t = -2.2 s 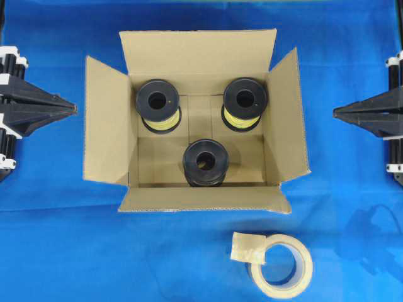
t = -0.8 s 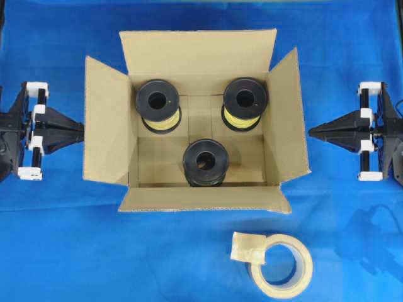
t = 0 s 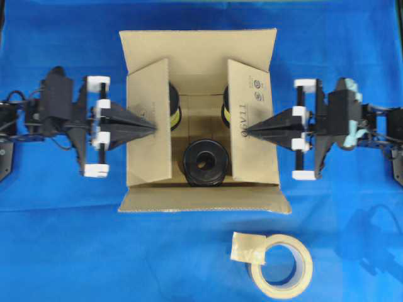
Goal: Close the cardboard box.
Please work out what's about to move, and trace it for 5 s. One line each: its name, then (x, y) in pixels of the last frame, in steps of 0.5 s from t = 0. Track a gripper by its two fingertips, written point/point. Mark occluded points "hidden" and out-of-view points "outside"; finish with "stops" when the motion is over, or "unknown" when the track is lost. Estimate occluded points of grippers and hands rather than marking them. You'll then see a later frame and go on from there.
cardboard box: (201, 121) (201, 121) (201, 121) (201, 120) (201, 117) (201, 115) (201, 115) (201, 115) (201, 115) (201, 115) (201, 111)
robot's left gripper: (155, 129)/(155, 131) (168, 126)/(168, 129) (171, 132)/(171, 134) (195, 102)/(195, 105) (221, 62)/(222, 65) (226, 74)/(227, 76) stops
robot's right gripper: (249, 135)/(250, 130) (243, 137)/(243, 132) (242, 138)/(243, 133) (239, 140)/(240, 135) (239, 140)/(239, 135) (239, 140)/(239, 135) (239, 140)/(239, 135) (244, 139)/(245, 134) (284, 186)/(282, 180) (284, 235)/(282, 229) (278, 223)/(276, 217)

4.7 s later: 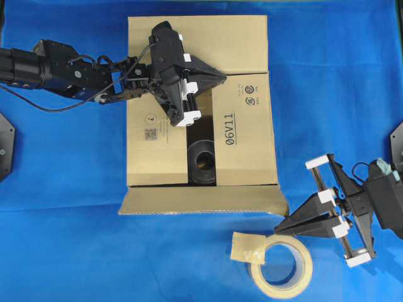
cardboard box: (201, 116) (200, 107) (200, 107) (200, 107) (200, 106) (200, 106) (200, 106) (200, 106) (200, 116) (201, 123) (201, 128)
robot's left gripper: (225, 76)/(226, 78) (225, 76)/(226, 78) (225, 77)/(226, 80) (225, 78)/(226, 80) (222, 60)/(222, 62) outside outside (200, 7)/(200, 10) (195, 28)/(196, 31) (185, 90)/(185, 93) (178, 115)/(178, 117)
robot's right gripper: (282, 236)/(280, 230) (275, 197)/(274, 191) (261, 153)/(261, 149) (256, 155)/(256, 150) (256, 155)/(256, 150) (256, 155)/(256, 150) (255, 155)/(255, 150) (255, 153)/(255, 148) stops

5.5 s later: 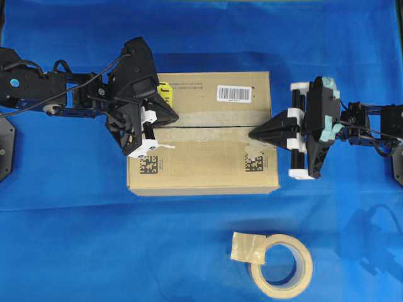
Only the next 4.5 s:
robot's left gripper: (174, 118)/(174, 121) (174, 121)/(174, 124) (170, 129)/(170, 131) (147, 130)/(147, 132) stops
robot's right gripper: (252, 135)/(253, 131) (252, 127)/(253, 122) stops

